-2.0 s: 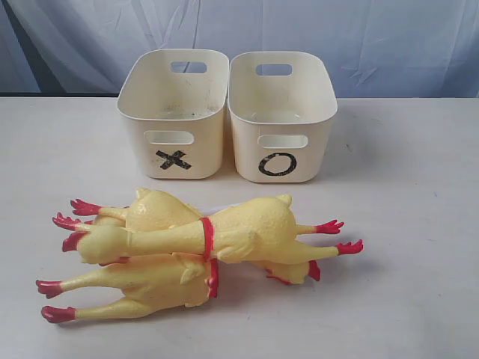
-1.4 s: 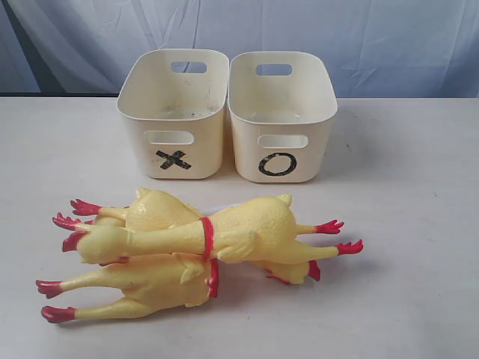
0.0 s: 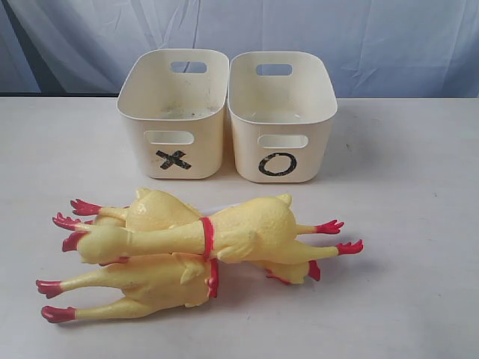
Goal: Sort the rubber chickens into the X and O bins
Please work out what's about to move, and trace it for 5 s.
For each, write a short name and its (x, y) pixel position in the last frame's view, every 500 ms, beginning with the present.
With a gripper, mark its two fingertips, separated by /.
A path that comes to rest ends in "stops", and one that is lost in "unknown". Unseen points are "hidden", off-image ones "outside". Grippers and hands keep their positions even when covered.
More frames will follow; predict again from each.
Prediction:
robot's right gripper: outside outside outside outside outside outside outside outside (293, 171)/(294, 170) (171, 262)/(183, 205) (157, 257)/(168, 204)

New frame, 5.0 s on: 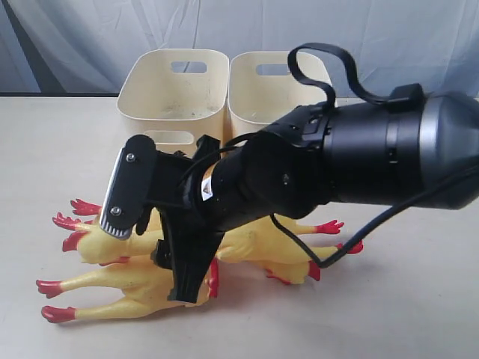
whole rubber chicken: (221, 234) (221, 235) (220, 237) (218, 221) (295, 161) (364, 100) (392, 52) (421, 4) (355, 0) (312, 13) (285, 48)
robot's right gripper: (157, 257)/(168, 204) (155, 263)/(165, 212) (159, 250)/(163, 227) (149, 220)/(154, 197) (149, 119)/(164, 93) outside outside outside outside outside outside

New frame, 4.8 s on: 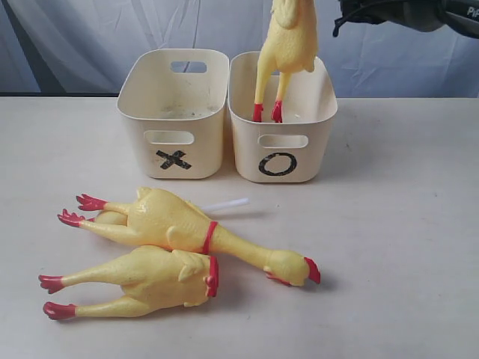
whole rubber chicken: (290, 34) (278, 70) (274, 79) (272, 82) stops
robot's right gripper: outside (276, 0)/(288, 3) (271, 14)/(288, 17) (266, 20)/(290, 24) outside outside (264, 183)/(265, 183) (237, 233)/(256, 199) (246, 267)/(262, 233) (248, 264)/(258, 243) (247, 260)/(253, 247)

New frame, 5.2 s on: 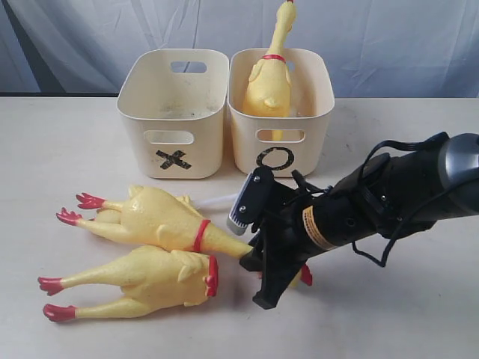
whole rubber chicken: (177, 230) (167, 171) (198, 85) (285, 40) (325, 32) (336, 34) (322, 29) (313, 36) (310, 57) (307, 75) (306, 77)
robot's right gripper: (240, 265)/(245, 253) (233, 224)/(238, 212) (284, 125)/(291, 111) (387, 67)/(392, 52) outside outside outside outside (386, 11)/outside (373, 27)/(367, 17) (371, 31)/(365, 20)

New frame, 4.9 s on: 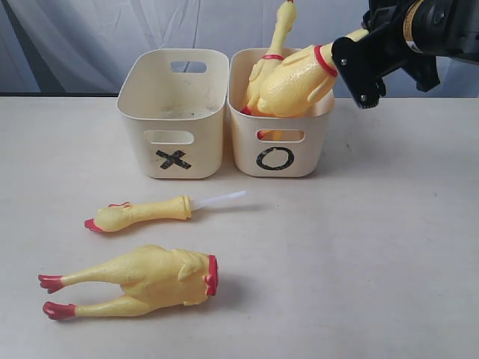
whole rubber chicken: (306, 77) (305, 78) (309, 81) (317, 80) (321, 80) stops
robot's left gripper: outside outside outside outside outside outside (33, 226)/(61, 255) (72, 248)/(83, 286) (86, 248)/(91, 291) (106, 256)/(109, 300) (106, 267)/(107, 279)
robot's right gripper: (371, 31)/(365, 20) (372, 36)/(362, 15) (371, 43)/(355, 7) (375, 38)/outside (349, 24)/outside (375, 56)/(375, 56) (403, 97)/(403, 96) (401, 181)/(402, 181) (396, 180)/(397, 180) (395, 176)/(395, 176) (395, 176)/(395, 175)

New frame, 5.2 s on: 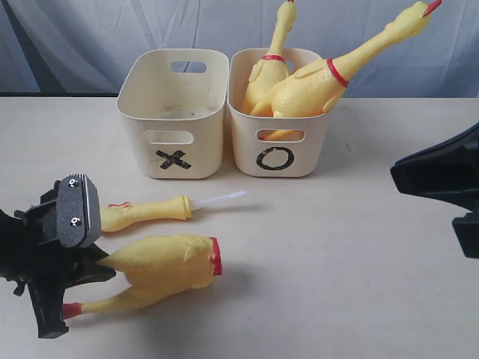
headless rubber chicken body: (150, 271) (159, 182) (156, 91) (157, 37) (166, 60) (169, 83) (172, 106) (174, 122) stops
robot's left gripper: (111, 263)/(112, 275) (118, 183)/(122, 190) (108, 72)/(116, 76) (142, 37)/(149, 40) (146, 63)/(152, 66) (145, 78)/(158, 85) (143, 68)/(161, 77) (139, 62)/(155, 77) (153, 132)/(162, 150) (137, 179)/(141, 200) (154, 186)/(151, 210)

